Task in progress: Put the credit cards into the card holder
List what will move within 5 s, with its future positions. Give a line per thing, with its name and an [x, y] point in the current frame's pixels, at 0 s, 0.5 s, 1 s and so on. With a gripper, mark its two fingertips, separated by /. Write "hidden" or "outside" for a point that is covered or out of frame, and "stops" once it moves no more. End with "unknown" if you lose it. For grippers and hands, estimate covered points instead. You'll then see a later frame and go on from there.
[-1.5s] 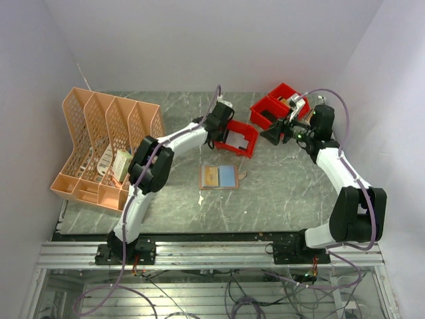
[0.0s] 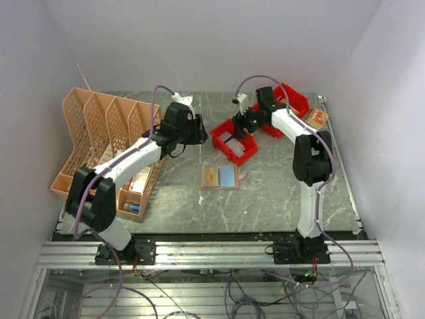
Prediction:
small red plastic bin: [234, 141] [232, 142] [230, 143] [229, 144] stops
robot's left gripper: [200, 137]/[208, 137] [200, 134]/[208, 132] [219, 141]/[227, 137] [220, 143]/[227, 138] [217, 149]/[223, 144] [221, 149]/[227, 144] [222, 150]/[230, 142] [226, 149]/[234, 138] [230, 145]/[237, 137] [234, 137]/[241, 131] [228, 145]/[238, 136]
robot's right gripper: [234, 136]/[241, 127] [241, 132]/[242, 132] [238, 141]/[242, 143] [236, 128]/[247, 123] [232, 137]/[235, 123] [234, 132]/[234, 131] [239, 134]/[240, 133] [238, 137]/[240, 136] [239, 134]/[241, 133] stops

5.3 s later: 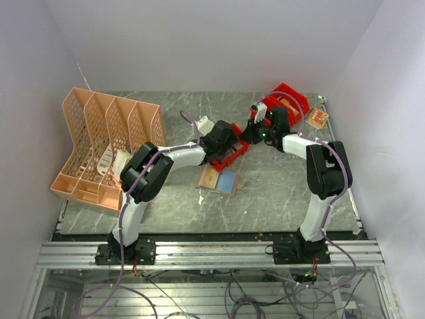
silver credit card: [230, 147] [230, 142] [231, 141] [231, 140] [232, 140] [233, 139] [234, 138] [233, 139] [231, 140] hidden hidden
robot's left gripper: [226, 148]/[238, 137] [224, 144]/[234, 133] [223, 140]/[234, 130] [221, 138]/[232, 129] [226, 138]/[237, 129] [229, 137]/[237, 130] [230, 136]/[235, 131] [234, 133]/[237, 130] [236, 134]/[240, 130] [235, 134]/[238, 131] [234, 138]/[236, 136]

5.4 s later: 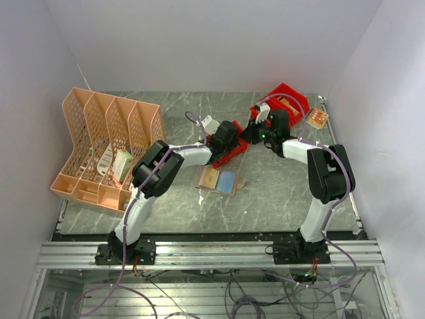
silver credit card: hidden [230, 144] [230, 142] [229, 142] [228, 143] [228, 142] [228, 140] [226, 139] [225, 137] [226, 138] [226, 140]
robot's left gripper: [235, 138]/[236, 137] [231, 138]/[231, 138] [227, 138]/[227, 138] [226, 139]/[226, 139] [226, 144]/[227, 144] [229, 143]/[229, 143] [226, 140]/[226, 140] [221, 140]/[221, 140] [223, 137]/[223, 137] [225, 140]/[225, 140] [225, 142]/[225, 142]
robot's right gripper: [239, 135]/[241, 134] [238, 135]/[239, 134] [239, 133]/[240, 133] [237, 132]/[242, 130] [236, 132]/[241, 130] [236, 132]/[241, 130] [234, 133]/[239, 131] [231, 134]/[236, 128] [230, 134]/[233, 120] [231, 144]/[228, 129] [227, 144]/[225, 139]

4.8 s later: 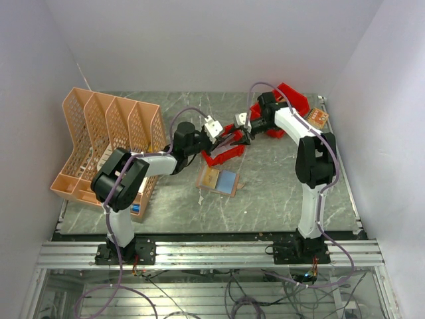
silver credit card: [226, 140] [226, 141] [226, 141] [225, 141] [223, 140] [217, 135] [218, 142] [228, 160] [228, 168] [224, 173] [224, 176]
robot's left gripper: [225, 140]/[225, 140] [225, 144]/[225, 144] [225, 140]/[226, 142] [228, 141]/[228, 141] [225, 138]/[225, 138] [214, 124]/[214, 124] [216, 145]/[216, 145] [227, 155]/[227, 155] [225, 156]/[228, 157] [213, 162]/[219, 168] [218, 170]/[220, 172]
robot's right gripper: [230, 145]/[227, 135] [225, 144]/[225, 143] [225, 143]/[225, 142] [226, 144]/[226, 143] [227, 145]/[224, 134] [229, 138]/[229, 123] [240, 159]/[240, 150] [235, 173]/[233, 168] [231, 173]/[231, 172] [226, 177]/[225, 177] [224, 182]/[224, 181]

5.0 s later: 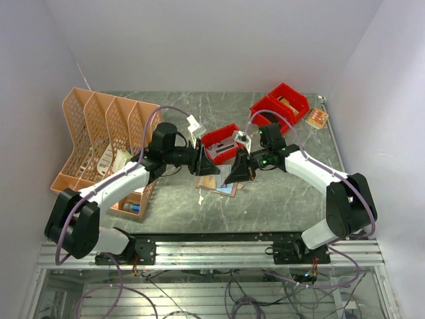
small red plastic bin: [222, 144] [222, 144] [222, 144] [221, 143] [215, 132] stops
silver credit card: [224, 176] [222, 179] [212, 182] [200, 184] [197, 186] [197, 186] [197, 185] [200, 184] [203, 183] [205, 181] [206, 181]
robot's left gripper: [217, 170]/[219, 172] [219, 174]/[219, 174] [207, 178]/[207, 178] [195, 181]/[195, 181] [193, 182]/[193, 182] [191, 183]/[191, 183] [193, 180]/[193, 180] [194, 180]/[194, 180] [200, 180]/[200, 180] [201, 178]/[201, 178] [202, 176]/[202, 176]
robot's right gripper: [225, 182]/[224, 181] [224, 184]/[224, 184] [226, 177]/[226, 172] [228, 164]/[229, 164] [231, 138]/[232, 138] [233, 174]/[233, 165] [242, 193]/[243, 183] [245, 187]/[245, 185] [248, 173]/[249, 169] [243, 183]/[248, 176] [243, 187]/[244, 186]

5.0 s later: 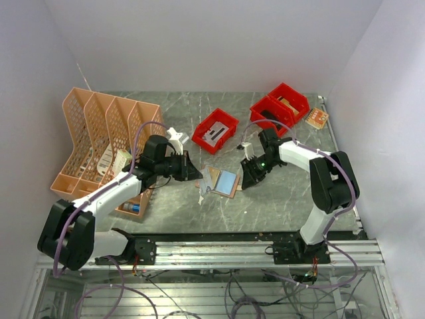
brown card holder with blue sleeves: [218, 181] [218, 180] [222, 179] [226, 178] stops
silver credit card: [206, 181] [209, 179] [214, 179] [220, 179] [224, 178] stops
robot's left gripper: [202, 177]/[202, 177] [205, 175]/[205, 175] [220, 181]/[220, 181] [221, 176]/[221, 176] [219, 173]/[219, 173] [220, 172]/[220, 172] [219, 174]/[219, 174] stops
robot's right gripper: [242, 188]/[244, 186] [247, 181]/[247, 180] [254, 166]/[257, 160] [241, 159]/[246, 154] [240, 167]/[246, 162] [241, 166]/[246, 162] [241, 166]/[246, 162] [240, 166]/[246, 162] [240, 166]/[245, 162] stops

